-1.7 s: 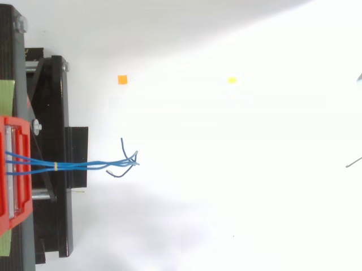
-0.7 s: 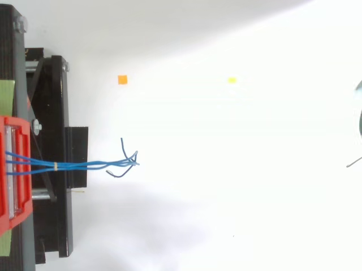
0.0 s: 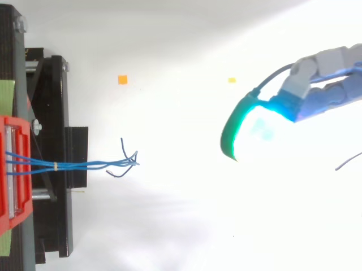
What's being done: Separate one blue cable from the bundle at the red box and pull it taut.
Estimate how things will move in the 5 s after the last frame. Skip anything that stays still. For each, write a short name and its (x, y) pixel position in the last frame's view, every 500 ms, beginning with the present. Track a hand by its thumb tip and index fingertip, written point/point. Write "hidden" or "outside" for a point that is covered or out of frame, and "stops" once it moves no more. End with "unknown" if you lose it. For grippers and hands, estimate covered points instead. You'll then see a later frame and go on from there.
blue cable: (79, 164) (79, 164) (79, 164) (79, 164) (79, 164) (79, 164) (79, 164) (80, 164) (81, 164) (87, 172) (88, 170)
blue cable: (78, 164) (78, 164) (78, 164) (78, 164) (78, 164) (78, 164) (78, 164) (79, 164) (80, 165) (85, 173) (87, 172)
blue cable: (79, 166) (79, 166) (79, 166) (79, 166) (79, 166) (79, 166) (79, 166) (80, 166) (81, 167) (86, 175) (88, 173)
small yellow band: (55, 167) (55, 167) (55, 167) (55, 167) (55, 167) (55, 167) (55, 167) (55, 167) (55, 167) (54, 174) (55, 172)
robot hand: (361, 223)/(236, 159) (295, 203)/(185, 137) (236, 192)/(145, 128) (183, 187)/(114, 128) (129, 192)/(83, 144) (113, 214)/(71, 174) (104, 215)/(66, 185) (98, 211)/(64, 187) (94, 209)/(64, 191) (87, 211)/(61, 204) (80, 203)/(62, 202)

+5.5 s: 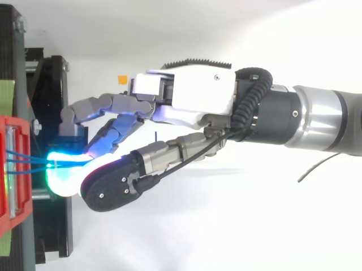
blue cable: (90, 163) (89, 160) (90, 160) (92, 163) (91, 161) (91, 157) (93, 153) (95, 145) stops
blue cable: (89, 164) (88, 161) (89, 161) (90, 164) (89, 162) (90, 158) (92, 156) (93, 147) stops
blue cable: (90, 165) (89, 162) (89, 162) (91, 165) (90, 163) (91, 159) (92, 156) (93, 145) (93, 139) stops
small yellow band: (55, 164) (56, 162) (55, 162) (52, 164) (57, 164) (63, 160) (66, 157) (69, 148) (70, 143) stops
robot hand: (82, 196)/(62, 195) (78, 194)/(62, 192) (72, 194)/(59, 192) (66, 199)/(57, 196) (70, 201)/(61, 195) (80, 201)/(69, 190) (71, 187)/(71, 187) (74, 178)/(72, 177) (77, 183)/(74, 173) (76, 184)/(73, 173) (71, 181)/(72, 173)

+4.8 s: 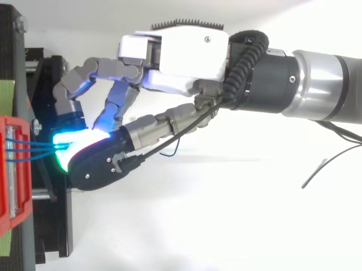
blue cable: (96, 142) (96, 142) (97, 142) (96, 144) (95, 145) (94, 146) (95, 145) (95, 147) (94, 150) (93, 157) (93, 166)
blue cable: (93, 145) (94, 145) (95, 146) (94, 149) (93, 153) (92, 160) (87, 178) (81, 187) (81, 190) (80, 195) (79, 202)
blue cable: (93, 141) (92, 137) (93, 139) (93, 142) (93, 145) (93, 146) (96, 145) (95, 148) (95, 153) (94, 158) (95, 166)
small yellow band: (70, 146) (68, 144) (68, 145) (69, 147) (69, 149) (70, 150) (70, 150) (71, 151) (72, 154) hidden hidden
robot hand: (69, 177)/(72, 174) (74, 186)/(70, 171) (66, 172)/(70, 172) (66, 176)/(70, 174) (67, 180)/(71, 177) (70, 187)/(71, 178) (83, 201)/(71, 178) (77, 194)/(72, 180) (76, 195)/(72, 181) (66, 177)/(75, 184) (65, 189)/(78, 191)

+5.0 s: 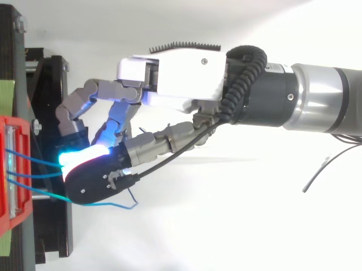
blue cable: (93, 167) (93, 178) (95, 178) (93, 173) (94, 178) (96, 180) stops
blue cable: (79, 202) (78, 213) (77, 214) (76, 216) (75, 217) (74, 214) (74, 214) (74, 215) (73, 216) stops
blue cable: (95, 167) (96, 182) (97, 181) (95, 176) (97, 181) (99, 183) stops
robot hand: (65, 190)/(78, 191) (76, 205)/(79, 194) (77, 205)/(80, 195) (78, 208)/(82, 197) (93, 226)/(86, 199) (92, 226)/(92, 201) (88, 221)/(91, 201) (98, 229)/(90, 201) (85, 220)/(90, 202) (89, 223)/(91, 202) (100, 233)/(91, 203)

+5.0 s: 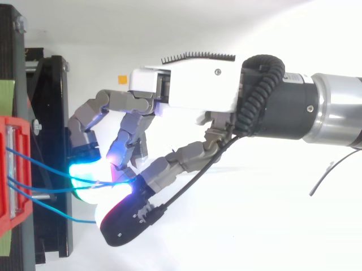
small yellow band: (95, 185) hidden hidden hidden (97, 186) (97, 186) hidden hidden (120, 185) hidden hidden
robot hand: (101, 234)/(91, 203) (86, 220)/(92, 203) (89, 225)/(91, 204) (89, 224)/(93, 204) (94, 228)/(92, 204) (95, 231)/(93, 204) (85, 219)/(94, 204) (87, 222)/(95, 204) (102, 235)/(96, 204) (97, 231)/(96, 204) (87, 223)/(95, 204)

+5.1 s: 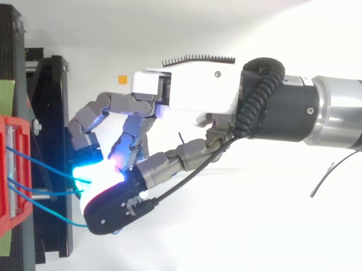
blue cable: (98, 183) (99, 182) (99, 181) (99, 179) (100, 177) (101, 179) (103, 178) (100, 178) (99, 180) (100, 180) (94, 178)
blue cable: (72, 221) (73, 219) (73, 218) (73, 220) (74, 219) (74, 219) (74, 220) (74, 218) (74, 217) (74, 216) (75, 213)
blue cable: (100, 188) (101, 189) (102, 189) (102, 186) (103, 185) (105, 190) (110, 195) (104, 190) (102, 192) (102, 197) (68, 232)
small yellow band: hidden hidden hidden (128, 182) hidden hidden (135, 184) (130, 182) hidden hidden (89, 240)
robot hand: (85, 221)/(95, 204) (91, 227)/(97, 203) (98, 234)/(99, 202) (105, 237)/(100, 202) (83, 212)/(102, 198) (91, 222)/(104, 198) (107, 235)/(105, 198) (118, 243)/(102, 200) (101, 233)/(96, 202) (93, 225)/(95, 201) (116, 235)/(93, 201)

